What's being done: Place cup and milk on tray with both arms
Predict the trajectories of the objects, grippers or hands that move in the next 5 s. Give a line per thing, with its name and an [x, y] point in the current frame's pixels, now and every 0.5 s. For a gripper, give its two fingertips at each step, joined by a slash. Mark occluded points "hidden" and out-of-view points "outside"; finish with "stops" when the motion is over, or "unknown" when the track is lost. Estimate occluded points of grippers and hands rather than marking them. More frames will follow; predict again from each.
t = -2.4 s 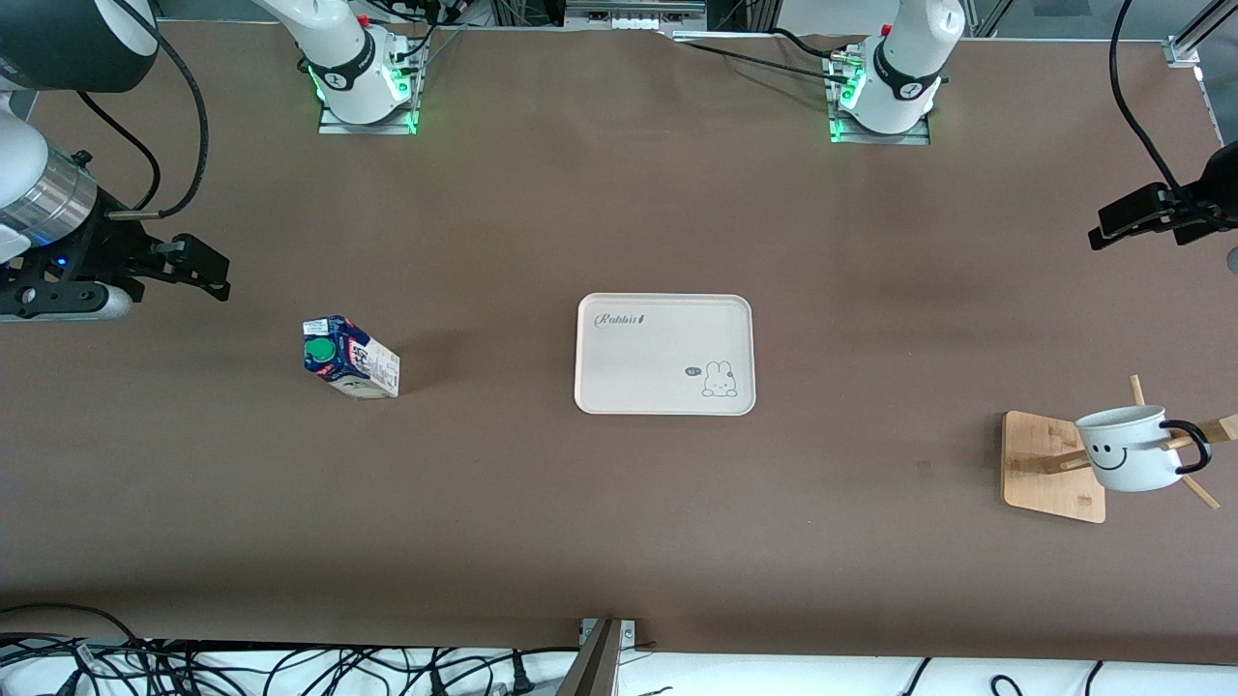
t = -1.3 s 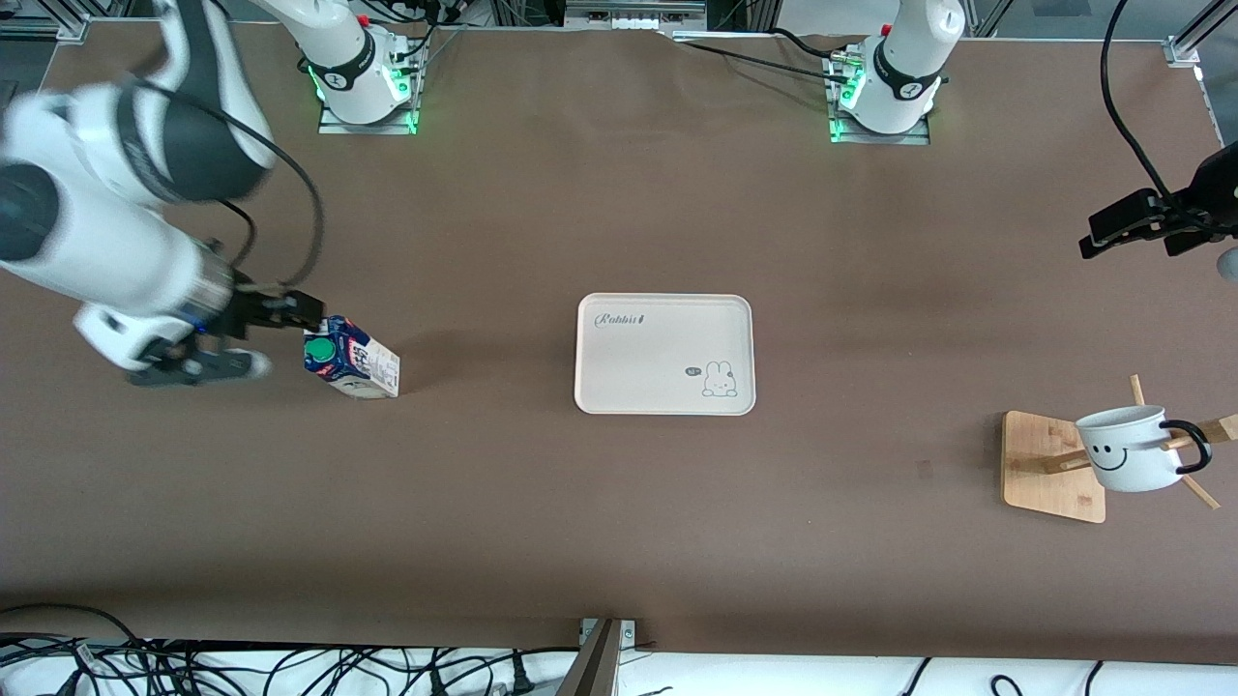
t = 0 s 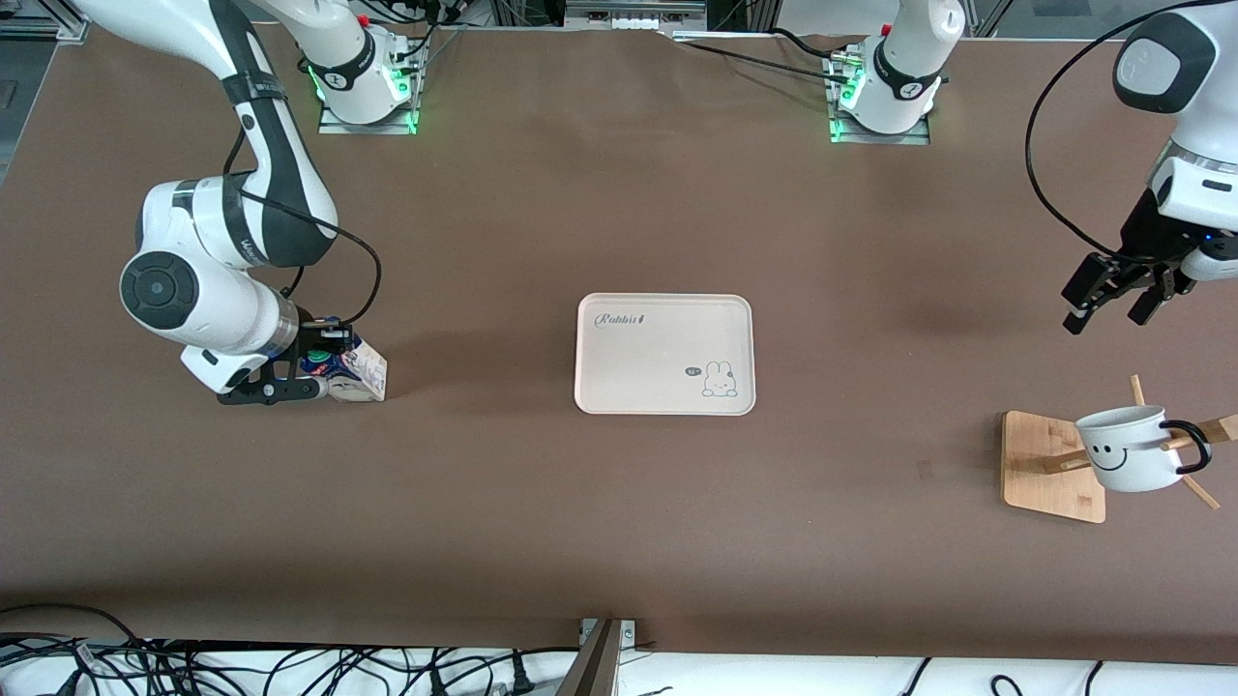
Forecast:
blue and white milk carton: [348, 365] [478, 352] [548, 345] [569, 344] [590, 343] [600, 340] stops
robot's left gripper: [1071, 332]/[1132, 323] [1082, 373]/[1127, 355] [1047, 398]/[1090, 380] [1047, 411]/[1090, 394] [1079, 431]/[1125, 413] [1085, 454]/[1132, 435] [1098, 461]/[1146, 442] [1092, 462]/[1140, 443] [1095, 463]/[1143, 444] [1111, 465]/[1145, 449] [1112, 464]/[1118, 461]
robot's right gripper: [318, 348]/[341, 346] [419, 334]/[443, 332] [579, 303]/[601, 302] [586, 316]/[609, 316] [573, 322]/[621, 323] [510, 324]/[574, 329] [325, 308]/[397, 313] [245, 275]/[315, 277] [146, 231]/[217, 227] [140, 233]/[217, 229] [142, 241]/[219, 237]

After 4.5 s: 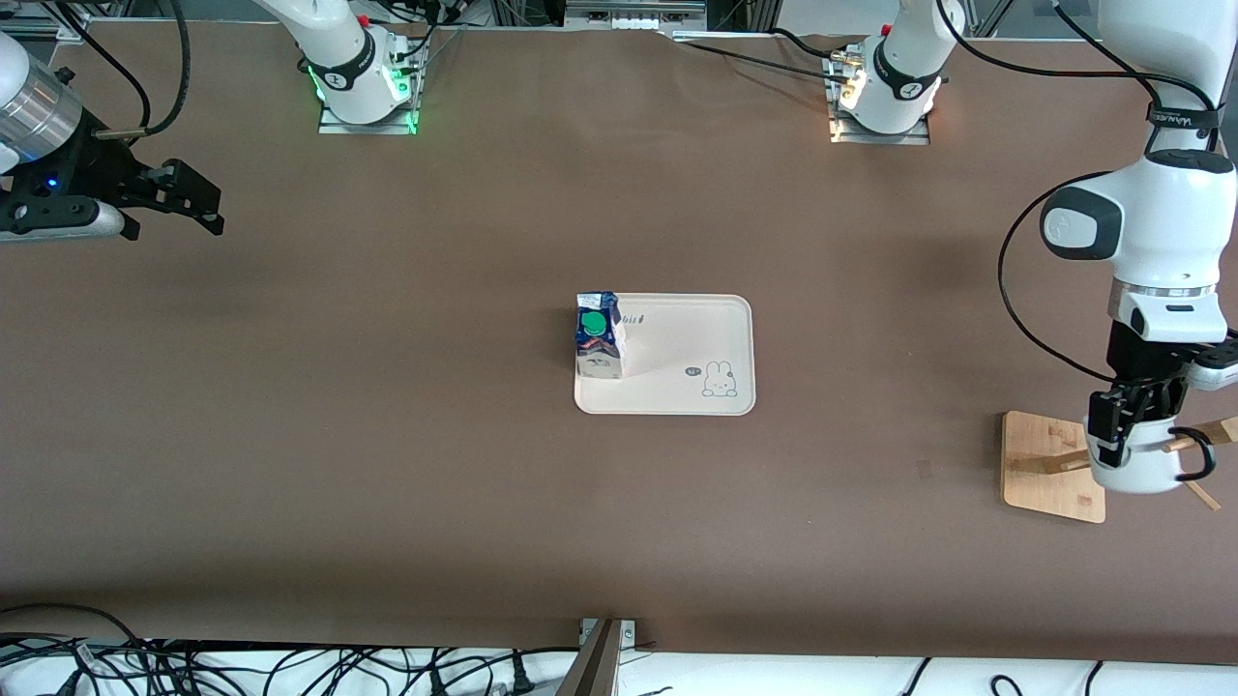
white smiley cup: [1139, 454] [1151, 464] [1134, 470] [1079, 467] [953, 427] hidden hidden hidden hidden hidden hidden
robot's left gripper: [1110, 464]/[1146, 448] [1112, 464]/[1120, 460] [1099, 464]/[1104, 463] [1043, 464]/[1048, 463] [902, 405]/[907, 406] [834, 344]/[839, 345] [792, 294]/[797, 295] [754, 287]/[759, 289] [717, 292]/[722, 293] [696, 287]/[701, 288] [696, 310]/[701, 311]

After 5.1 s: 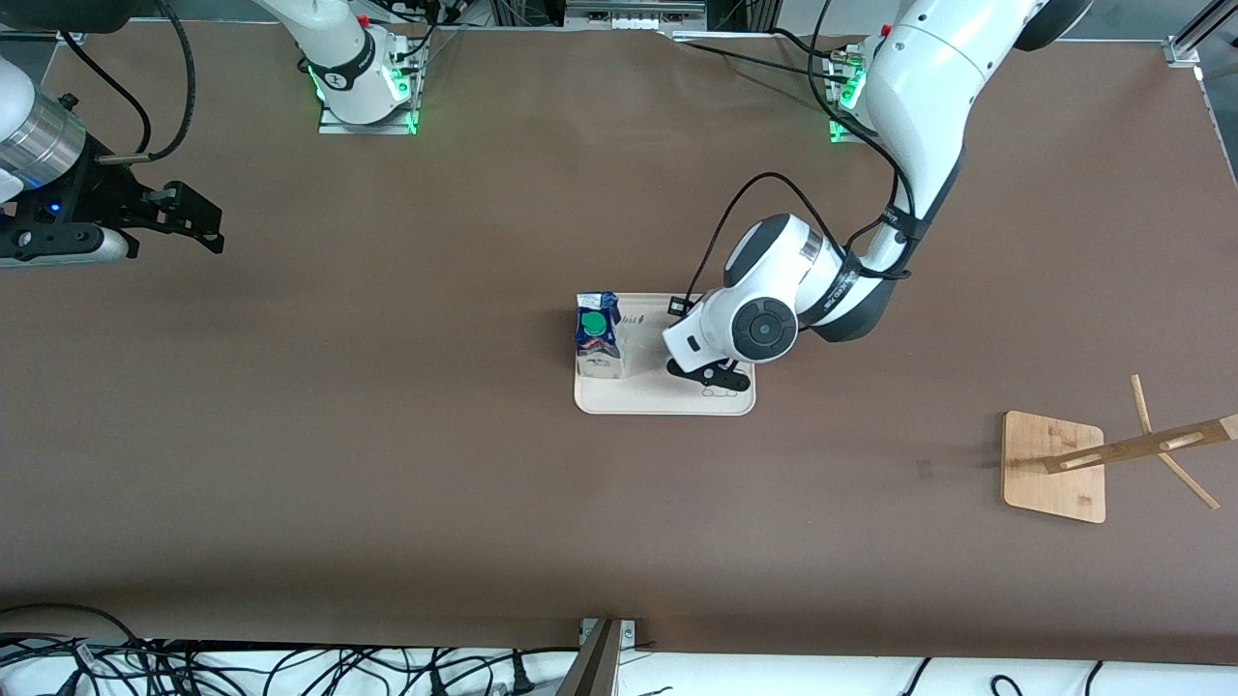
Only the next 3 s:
robot's left gripper: [696, 311]/[701, 312] [692, 314]/[696, 315] [680, 328]/[701, 333] [665, 331]/[714, 343] [711, 333]/[767, 344] [882, 327]/[952, 326] [1036, 324]/[1103, 315]

